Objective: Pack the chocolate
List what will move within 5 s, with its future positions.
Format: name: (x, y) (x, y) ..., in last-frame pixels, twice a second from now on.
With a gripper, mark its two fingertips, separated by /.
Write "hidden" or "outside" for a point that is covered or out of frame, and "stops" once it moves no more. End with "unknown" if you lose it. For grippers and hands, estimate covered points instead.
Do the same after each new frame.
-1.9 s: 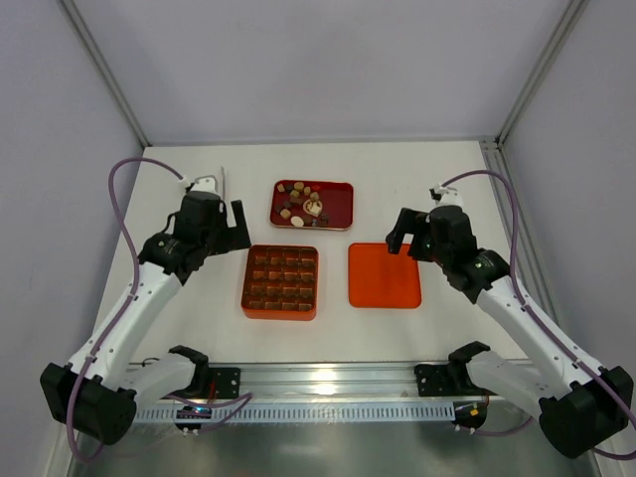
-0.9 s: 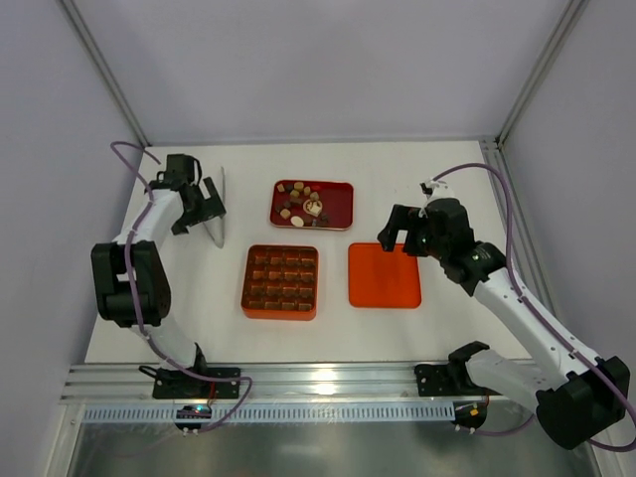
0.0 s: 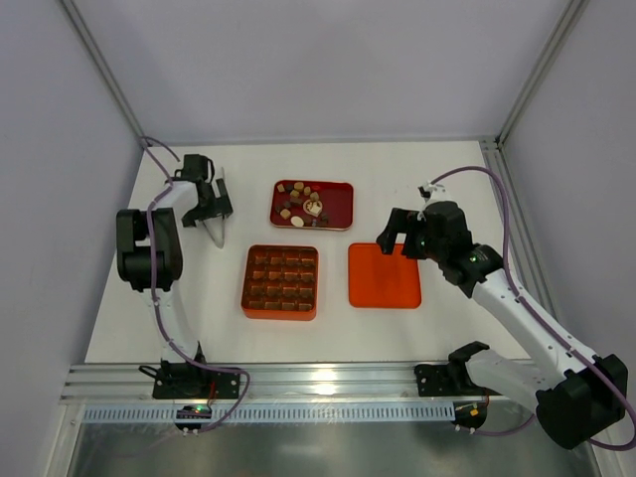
metal tongs: (212, 209) (212, 209) (212, 209) (211, 210) (211, 212) (211, 207) (215, 197) (220, 196) (244, 197) (284, 204) (307, 216)
robot's left gripper: (198, 225)/(226, 216) (203, 223)/(230, 215) (203, 222)/(229, 213) (205, 221)/(227, 214) (207, 223)/(224, 217) (202, 220)/(220, 215) (206, 217)/(226, 212) (210, 212)/(230, 208) (233, 206)/(251, 204) (278, 209)/(295, 210) (301, 225)/(315, 227)
robot's right gripper: (379, 239)/(411, 242) (377, 243)/(409, 245) (376, 246)/(407, 248) (374, 247)/(405, 249) (374, 247)/(405, 249) (373, 247)/(404, 250) (372, 248)/(403, 251) (371, 249)/(402, 252) stops

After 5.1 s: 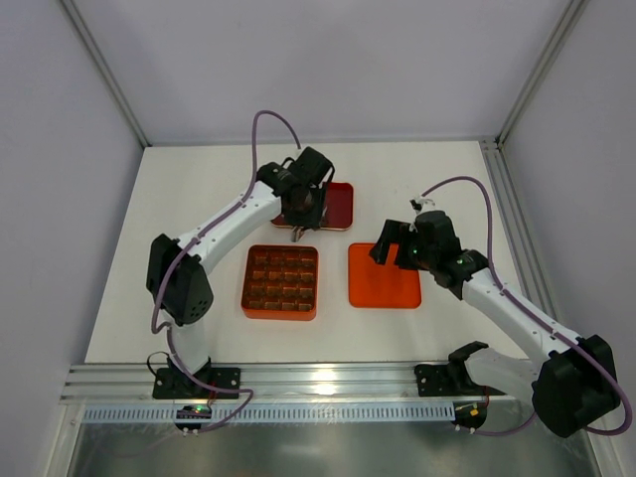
metal tongs: (310, 218) (315, 219) (317, 219) (318, 220) (318, 217) (317, 207) (297, 206) (258, 243) (248, 265) (248, 268) (248, 270)
robot's left gripper: (302, 226)/(315, 228) (307, 228)/(319, 230) (308, 231)/(320, 232) (312, 228)/(322, 229) (315, 225)/(323, 226) (318, 213)/(325, 214) (296, 210)/(303, 211) (251, 252)/(258, 252) (241, 269)/(249, 270) (242, 274)/(250, 274) (241, 274)/(252, 274)

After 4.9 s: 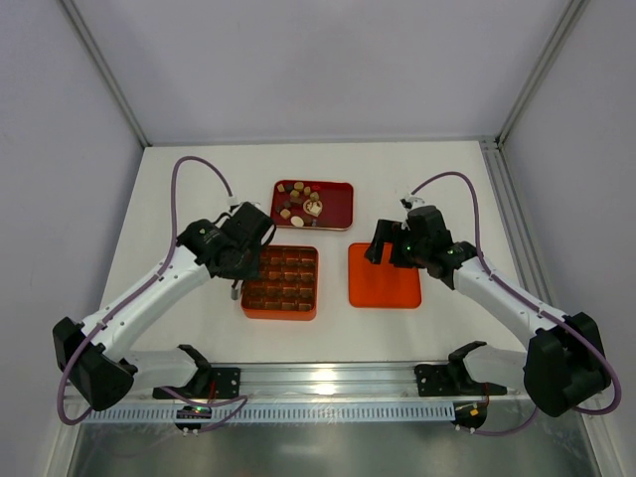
metal tongs: (248, 270) (248, 270) (267, 234) (294, 218) (307, 210) (307, 209) (307, 210) (309, 200) (309, 199) (304, 201) (282, 226)
robot's left gripper: (241, 274)/(252, 274) (241, 274)/(252, 274) (264, 240)/(274, 241) (296, 222)/(307, 225) (299, 218)/(310, 221) (300, 220)/(311, 223) (300, 222)/(311, 225) (305, 211)/(313, 214) (306, 210)/(313, 212) (298, 213)/(306, 215) (278, 225)/(287, 227)

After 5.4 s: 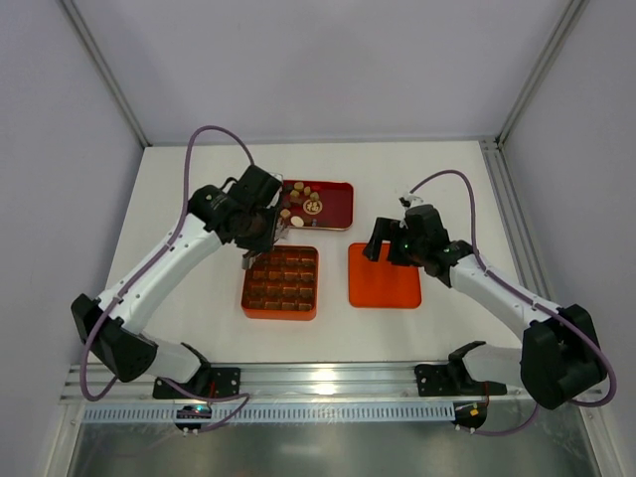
metal tongs: (265, 245) (260, 257) (260, 264) (261, 263) (266, 246) (289, 231) (304, 226) (308, 227) (310, 225) (311, 220) (312, 217)
white square chocolate: (282, 233) (278, 246) (277, 255) (276, 261) stops
robot's left gripper: (260, 247)/(270, 249) (252, 268)/(261, 269) (253, 269)/(264, 270) (252, 268)/(265, 270) (259, 247)/(272, 249) (285, 233)/(298, 235) (298, 231)/(310, 233) (301, 233)/(312, 235) (304, 232)/(314, 234) (306, 228)/(315, 230) (308, 222)/(317, 224)
robot's right gripper: (364, 252)/(394, 256) (364, 253)/(394, 257) (364, 253)/(394, 257) (364, 253)/(394, 257) (367, 247)/(398, 251) (378, 241)/(411, 244) (382, 243)/(415, 246) stops

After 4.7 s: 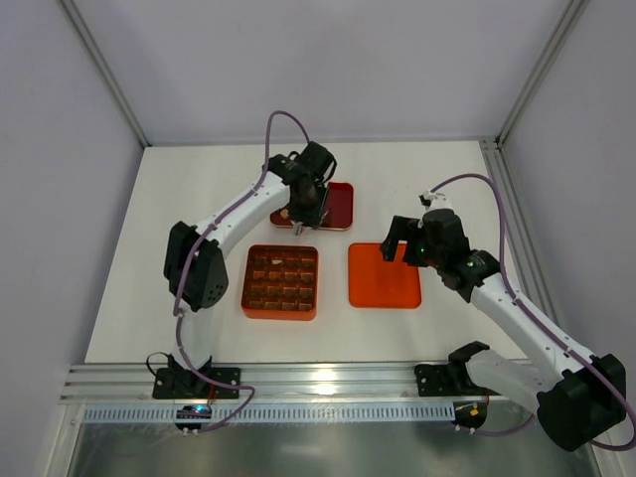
metal tongs: (311, 218) (312, 217) (312, 218) (312, 217) (311, 211) (299, 211) (279, 233) (271, 255) (271, 263) (275, 254) (280, 238)
dark brown chocolate: (324, 217) hidden hidden hidden hidden hidden (292, 232) (291, 241) (291, 254) (292, 260) (292, 261)
robot's left gripper: (307, 225)/(316, 227) (308, 223)/(317, 225) (305, 224)/(317, 228) (307, 224)/(316, 226) (308, 217)/(316, 219) (298, 219)/(305, 221) (275, 241)/(283, 242) (264, 262)/(273, 264) (267, 268)/(278, 270) (268, 262)/(280, 264) (279, 227)/(293, 230)

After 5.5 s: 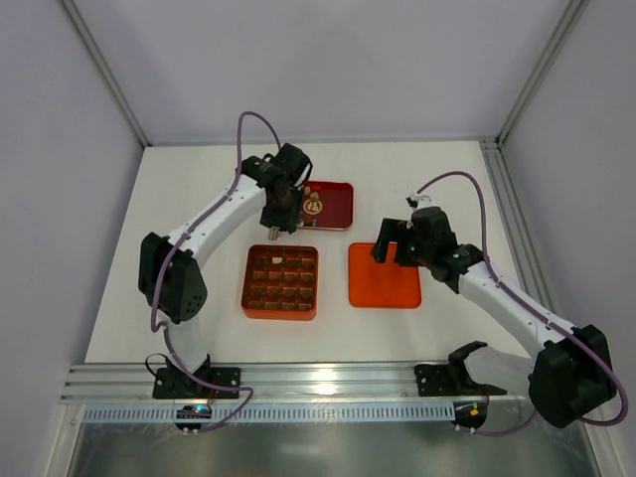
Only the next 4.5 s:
metal tongs: (285, 223) (287, 224) (289, 223) (289, 220) (288, 219) (287, 220) (287, 218) (285, 215) (282, 221) (284, 247)
white oval chocolate: (297, 221) hidden hidden hidden hidden hidden (296, 217) (296, 214) (297, 215) (303, 238)
robot's left gripper: (277, 229)/(290, 231) (281, 229)/(293, 231) (283, 228)/(295, 230) (284, 223)/(296, 226) (282, 224)/(294, 226) (283, 225)/(292, 227) (284, 220)/(292, 222) (283, 220)/(291, 221) (277, 221)/(285, 222) (281, 255)/(289, 257)

